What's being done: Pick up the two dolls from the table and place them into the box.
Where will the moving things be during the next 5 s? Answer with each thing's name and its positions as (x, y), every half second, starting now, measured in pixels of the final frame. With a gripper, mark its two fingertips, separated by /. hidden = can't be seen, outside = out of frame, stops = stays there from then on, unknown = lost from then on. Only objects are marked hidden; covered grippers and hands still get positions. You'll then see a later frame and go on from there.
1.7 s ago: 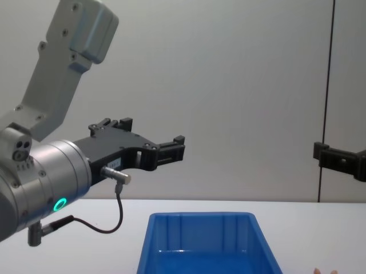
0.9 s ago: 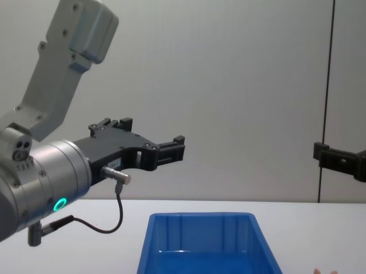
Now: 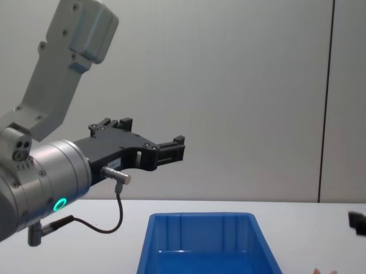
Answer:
brown lion figurine: hidden hidden hidden hidden hidden (340, 229) (284, 212) (215, 253) (195, 265) stops
right gripper: (353, 219)/(365, 198) outside outside outside outside (337, 239)/(346, 229) (274, 219)/(297, 208) (216, 231)/(247, 216) (213, 233)/(257, 213) (244, 246)/(292, 226) (282, 262)/(332, 244)

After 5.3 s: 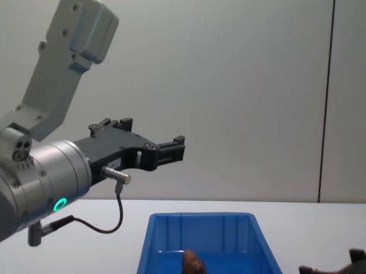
pink pig figurine: (327, 273) (327, 273) (327, 273) (322, 271) (315, 246) (269, 213) (234, 234) (216, 269) stops
left gripper: (128, 123)/(180, 141) (128, 123)/(180, 141) (128, 123)/(180, 141) (128, 123)/(180, 141) (128, 123)/(180, 141) (128, 123)/(180, 141) (128, 123)/(180, 141) (128, 123)/(180, 141) (128, 123)/(180, 141) (123, 126)/(176, 144) (100, 146)/(155, 165)
right gripper: (304, 272)/(356, 255) outside outside outside (308, 267)/(341, 259) (262, 234)/(295, 223) (230, 224)/(267, 207) (231, 226)/(274, 204) (268, 223)/(313, 202) (295, 229)/(340, 208) (302, 231)/(348, 210)

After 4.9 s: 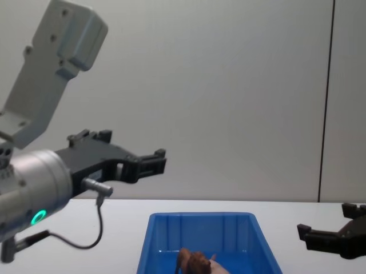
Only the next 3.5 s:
left gripper: (107, 135)/(162, 154) (73, 190)/(129, 207) (38, 245)/(95, 260) outside outside outside outside (108, 225)/(132, 235)

